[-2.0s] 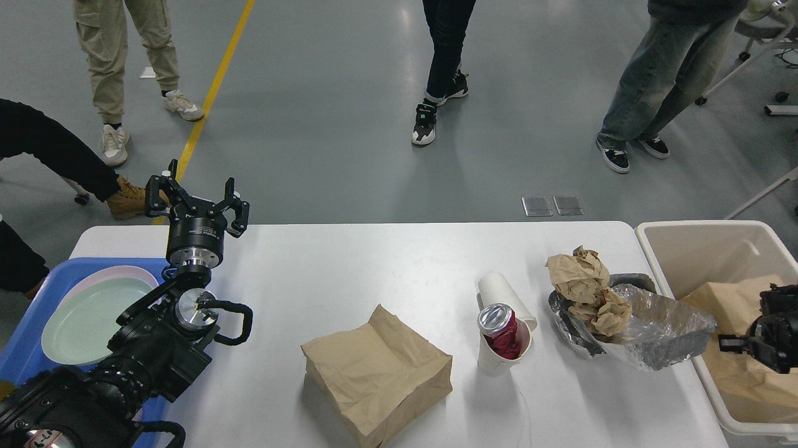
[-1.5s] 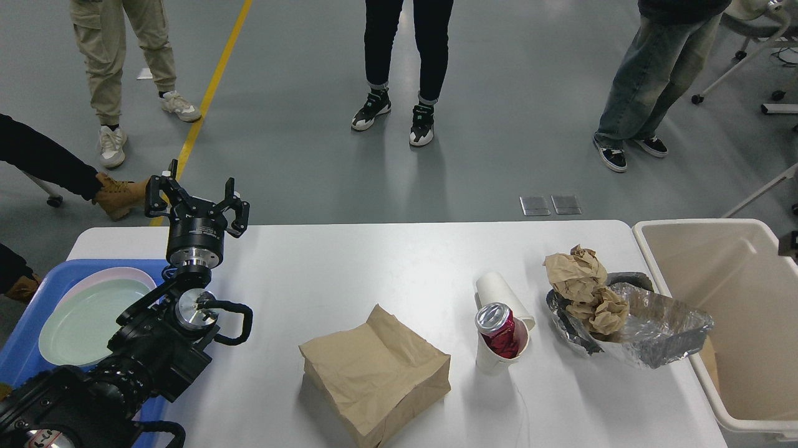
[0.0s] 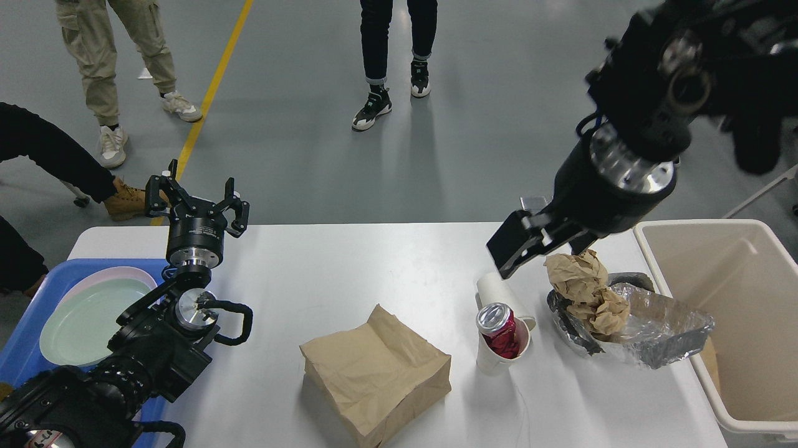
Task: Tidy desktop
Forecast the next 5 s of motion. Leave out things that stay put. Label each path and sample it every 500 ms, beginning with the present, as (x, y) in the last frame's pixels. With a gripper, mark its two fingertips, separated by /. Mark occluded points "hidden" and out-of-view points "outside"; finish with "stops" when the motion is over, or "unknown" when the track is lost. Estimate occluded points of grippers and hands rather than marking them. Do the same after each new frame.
brown paper bag: (377, 375) (377, 375) (377, 375) (377, 375) (377, 375) (377, 375) (373, 378) (360, 399) (349, 387) (405, 261) (501, 143)
robot's right gripper: (505, 270)/(571, 248) (395, 330)/(461, 314) (418, 355)/(473, 374) (419, 371)/(472, 397) (424, 373)/(472, 400) (389, 374)/(437, 400) (406, 396)/(406, 396) (402, 413)/(402, 413) (386, 405)/(386, 405) (439, 271)/(439, 271) (548, 110)/(548, 110)

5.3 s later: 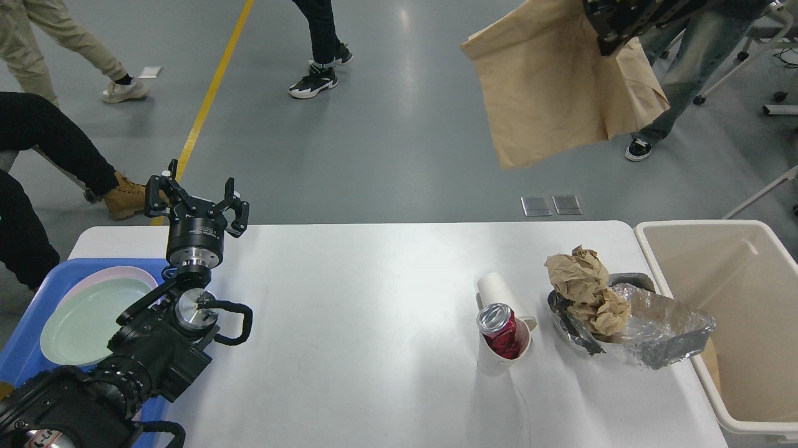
brown paper bag: (561, 77) (691, 115) (797, 198) (795, 312) (765, 353) (747, 385) stops
robot's right gripper: (607, 45)/(607, 45) outside outside outside outside (789, 341)/outside outside outside (663, 118)/(742, 118) (595, 235)/(658, 235) (551, 245)/(606, 247)

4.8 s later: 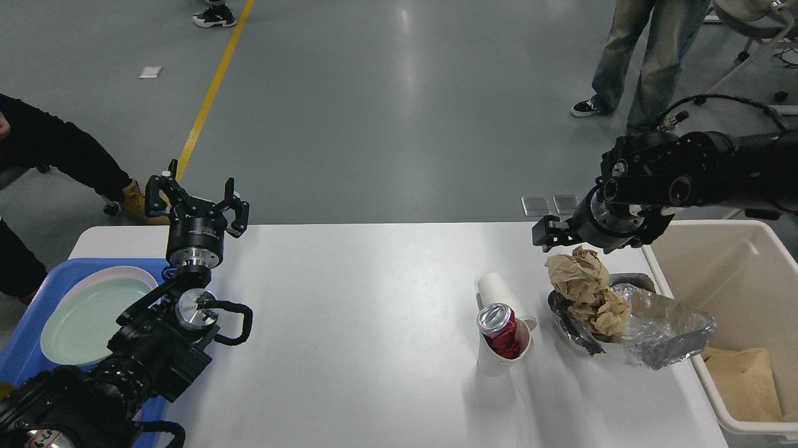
crumpled brown paper ball: (579, 275) (579, 275) (579, 277) (582, 285) (582, 287) (592, 253) (665, 165) hidden hidden hidden hidden
aluminium foil tray: (641, 325) (641, 325) (641, 325) (640, 322) (644, 325) (657, 340) (648, 330) stops
crumpled aluminium foil container: (602, 314) (602, 314) (602, 314) (602, 314) (604, 315) (616, 322) stops
robot's right gripper: (549, 248)/(605, 249) (563, 253)/(616, 255) (563, 266)/(613, 266) (591, 278)/(591, 278) (589, 284)/(589, 284) (606, 250)/(606, 250) (697, 127)/(697, 127) (766, 41)/(766, 41) outside outside outside

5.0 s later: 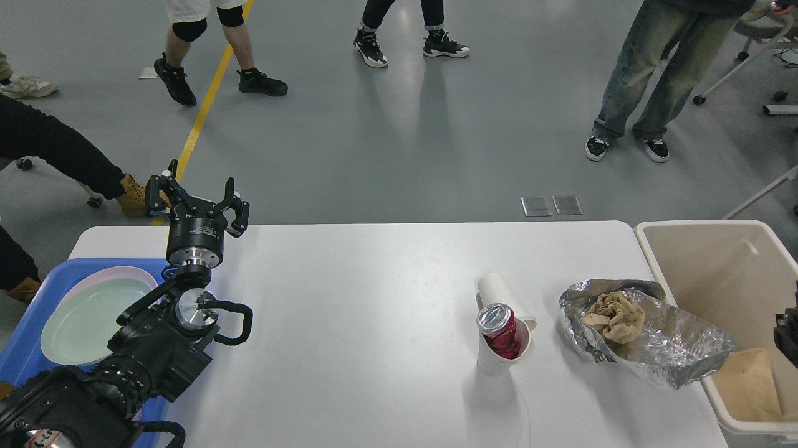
robot's right gripper: outside (788, 328)/outside (782, 325)/outside outside (791, 146)/outside (760, 107)/outside (748, 202)/outside (734, 322)/outside (702, 349)/(775, 376) (678, 365)/(747, 393) (671, 348)/(738, 375)

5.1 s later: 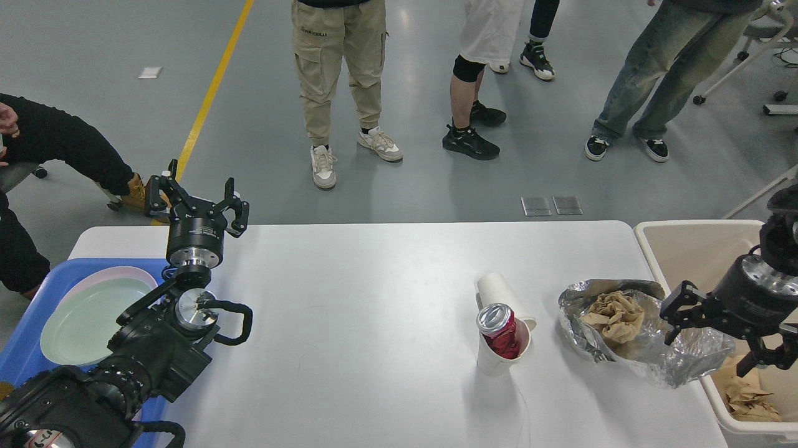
crumpled brown paper wad: (614, 317) (614, 317) (614, 317) (599, 311) (588, 339) (612, 300) (653, 246) (664, 158) (683, 188) (726, 314) (714, 345)
aluminium foil tray: (652, 333) (652, 333) (652, 333) (629, 330) (622, 344) (657, 301) (705, 239) (717, 137) (733, 164) (772, 296) (753, 340)
crumpled aluminium foil container: (611, 320) (611, 320) (611, 320) (599, 316) (584, 355) stops
white paper cup: (505, 302) (505, 302) (505, 302) (505, 302) (486, 307) (488, 308) (487, 308) (493, 309) stops
robot's right gripper: (671, 348)/(738, 375) (659, 341)/(721, 369) (673, 353)/(718, 374) (691, 367)/(691, 367) (694, 365)/(694, 365) (728, 342)/(728, 342) outside outside outside outside outside

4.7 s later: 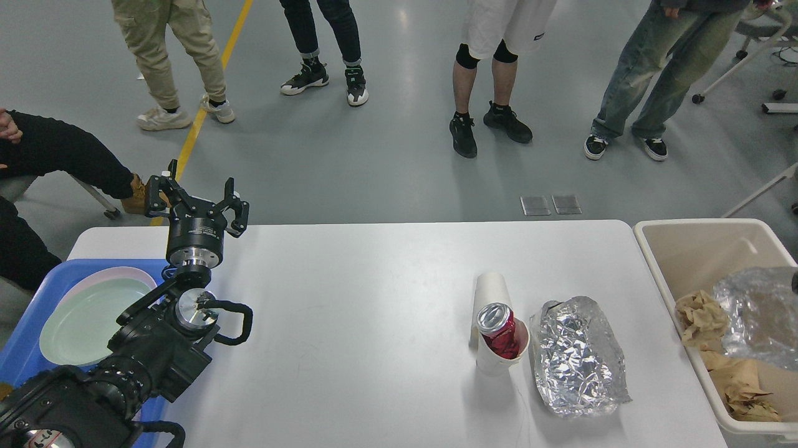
crumpled brown paper wad: (702, 319) (723, 364) hidden hidden hidden hidden hidden hidden hidden hidden hidden
aluminium foil tray: (763, 317) (746, 356) (742, 374) (741, 384) stops
robot's right gripper: outside outside (776, 345)/outside (760, 350)/outside (784, 257)/outside (735, 183)/outside (698, 306)/(776, 302) (631, 344)/(696, 349) (611, 364)/(670, 375) (602, 386)/(654, 396) (626, 412)/(626, 412)

